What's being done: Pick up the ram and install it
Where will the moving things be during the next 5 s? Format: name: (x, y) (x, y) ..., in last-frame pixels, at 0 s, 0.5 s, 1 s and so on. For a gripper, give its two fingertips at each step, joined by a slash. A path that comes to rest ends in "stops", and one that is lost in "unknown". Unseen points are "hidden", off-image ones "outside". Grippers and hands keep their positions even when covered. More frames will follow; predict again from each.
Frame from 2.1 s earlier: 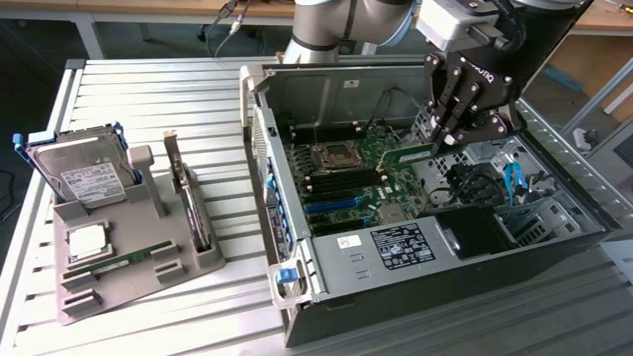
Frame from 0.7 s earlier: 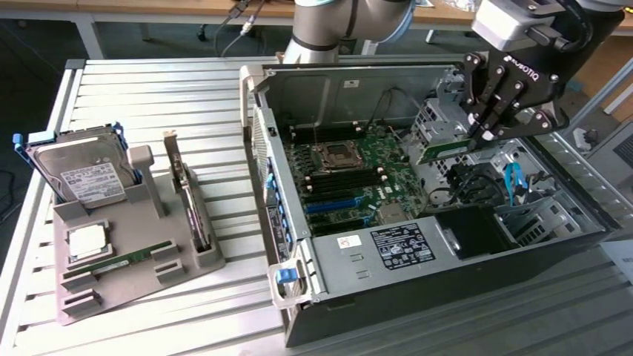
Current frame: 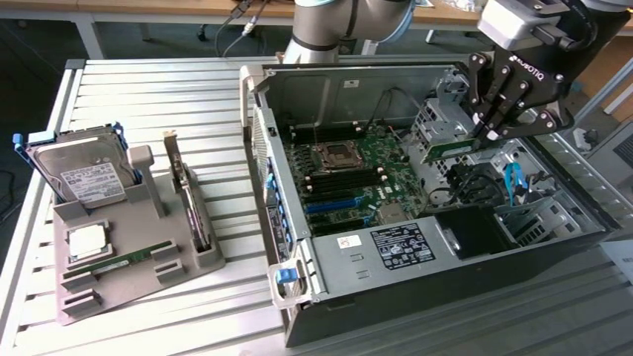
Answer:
green RAM stick: (468, 147) (467, 146) (466, 145) (466, 145) (467, 145) (467, 145) (461, 137) (454, 130) (448, 122) (441, 115) (434, 109)
gripper: (477, 142)/(479, 145) (478, 143)/(480, 146) (478, 143)/(480, 146) (478, 143)/(480, 146) (479, 143)/(481, 145) (479, 142)/(481, 145) (474, 137)/(476, 139) (465, 127)/(467, 129) (457, 119)/(459, 121) (449, 113)/(451, 115) (443, 106)/(444, 108)

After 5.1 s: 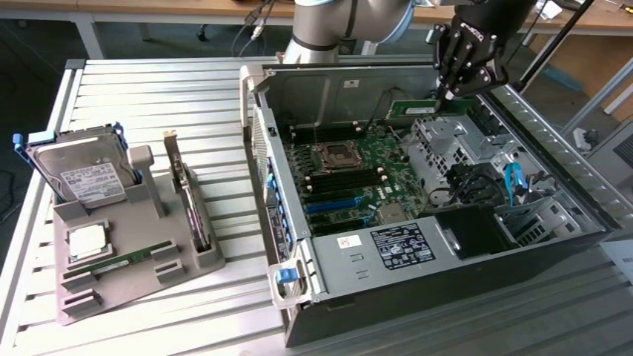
green RAM stick: (432, 108) (423, 104) (418, 100) (413, 98) (410, 96) (408, 95) (406, 95) (403, 95) (401, 95) (399, 95) (396, 101)
gripper: (441, 105)/(443, 107) (431, 101)/(433, 103) (425, 98)/(427, 100) (421, 95)/(423, 97) (418, 93)/(419, 95) (414, 90)/(415, 92) (409, 85)/(411, 87) (409, 85)/(410, 87) (409, 86)/(410, 87) (406, 91)/(408, 93) (404, 96)/(405, 98)

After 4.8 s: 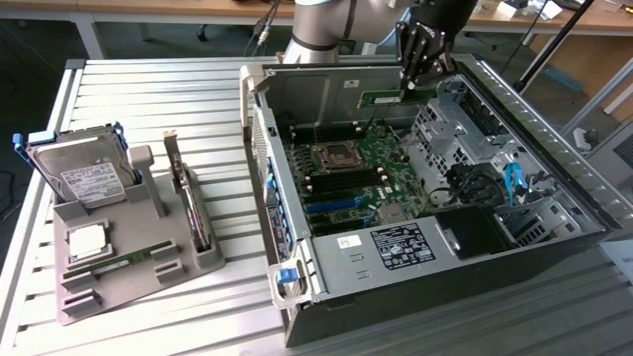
green RAM stick: (398, 98) (394, 105) (391, 112) (387, 121) (383, 131) (380, 138) (377, 144) (372, 148) (366, 151) (361, 152) (357, 153)
gripper: (405, 94)/(406, 96) (402, 100)/(404, 102) (399, 107)/(401, 109) (395, 117)/(397, 119) (393, 124)/(394, 126) (388, 135)/(389, 137) (385, 140)/(386, 142) (382, 146)/(383, 147) (372, 148)/(374, 150) (357, 150)/(358, 152) (361, 150)/(362, 151)

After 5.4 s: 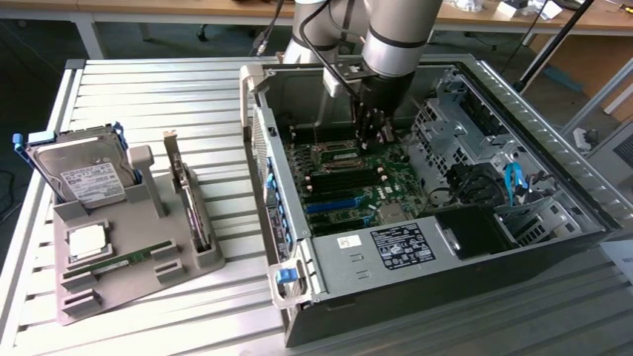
green RAM stick: (353, 153) (354, 155) (355, 157) (356, 160) (357, 163) (353, 166) (350, 169) (349, 171) stops
gripper: (361, 150)/(362, 151) (361, 150)/(362, 152) (363, 153)/(364, 155) (364, 156)/(365, 158) (365, 159)/(366, 161) (365, 161)/(366, 163) (359, 164)/(360, 166) (358, 166)/(359, 168) stops

